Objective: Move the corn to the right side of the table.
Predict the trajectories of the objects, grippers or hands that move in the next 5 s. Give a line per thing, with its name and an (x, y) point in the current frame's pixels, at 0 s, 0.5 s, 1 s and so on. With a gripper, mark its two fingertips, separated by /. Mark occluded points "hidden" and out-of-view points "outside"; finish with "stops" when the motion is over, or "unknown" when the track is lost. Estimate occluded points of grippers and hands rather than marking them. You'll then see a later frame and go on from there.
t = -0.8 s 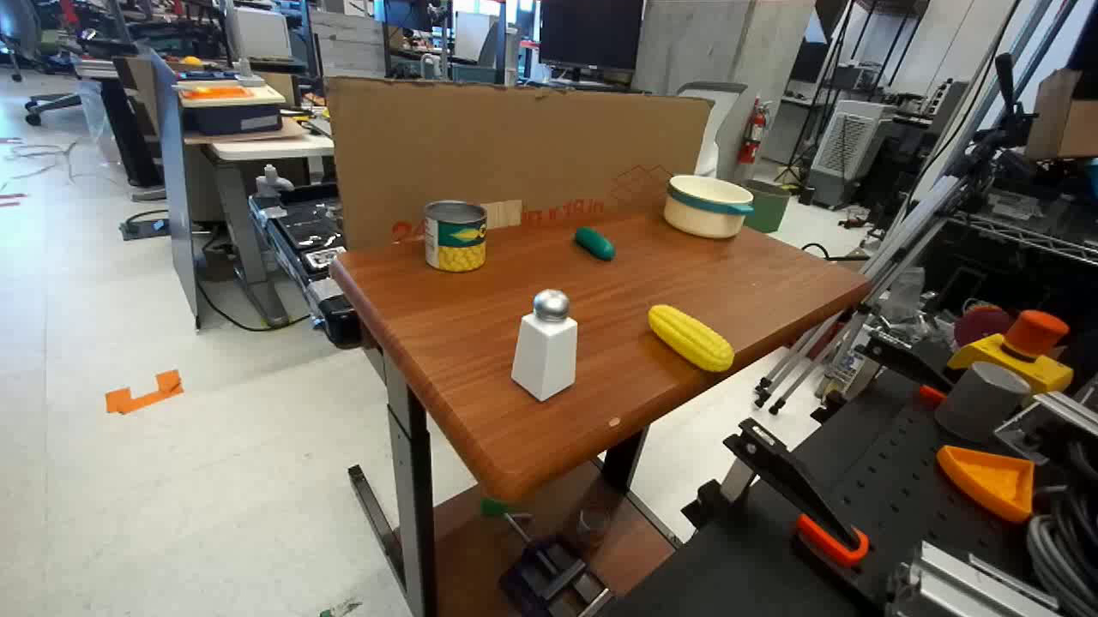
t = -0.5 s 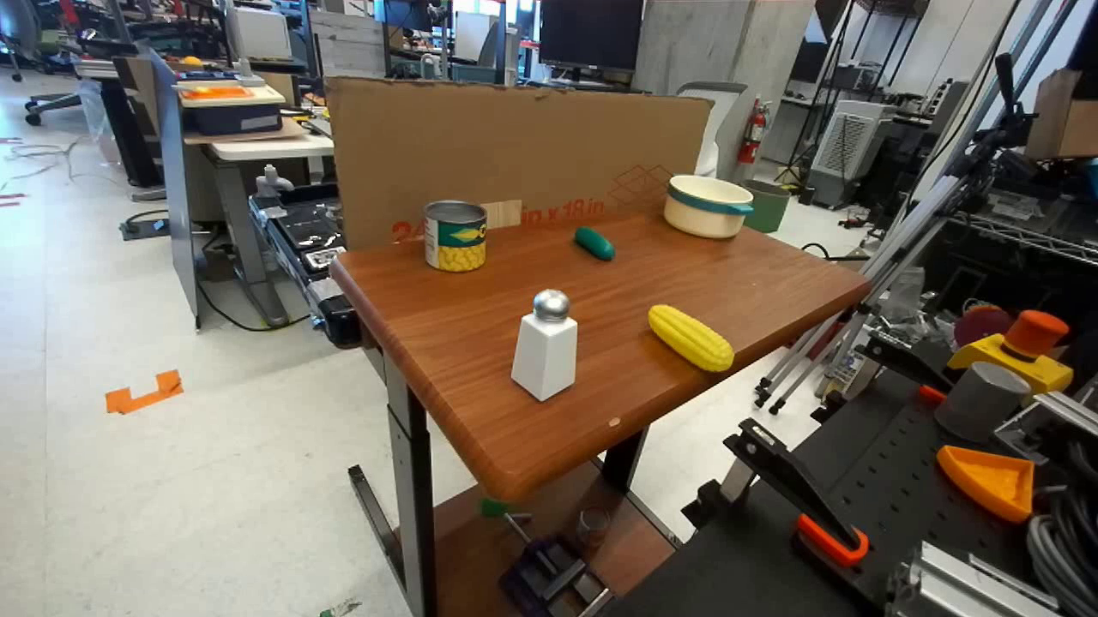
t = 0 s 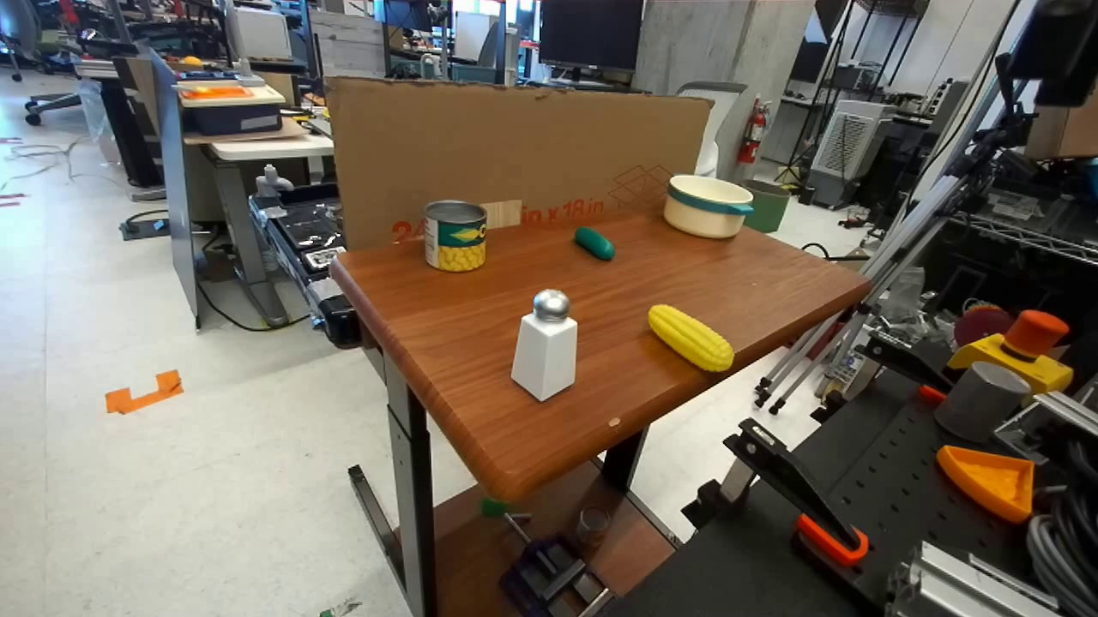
yellow toy corn cob: (690, 338) (690, 338) (690, 338) (690, 338) (690, 338) (712, 311) (750, 267) (771, 243) stops
gripper: (1059, 105)/(1038, 83) (875, 171)/(808, 168) (773, 246)/(698, 264) (724, 301)/(652, 330) (710, 318)/(642, 350) (686, 326)/(652, 342) (718, 273)/(687, 289) (804, 232)/(780, 249) (800, 234)/(780, 250) (770, 235)/(752, 250) (772, 229)/(754, 252)

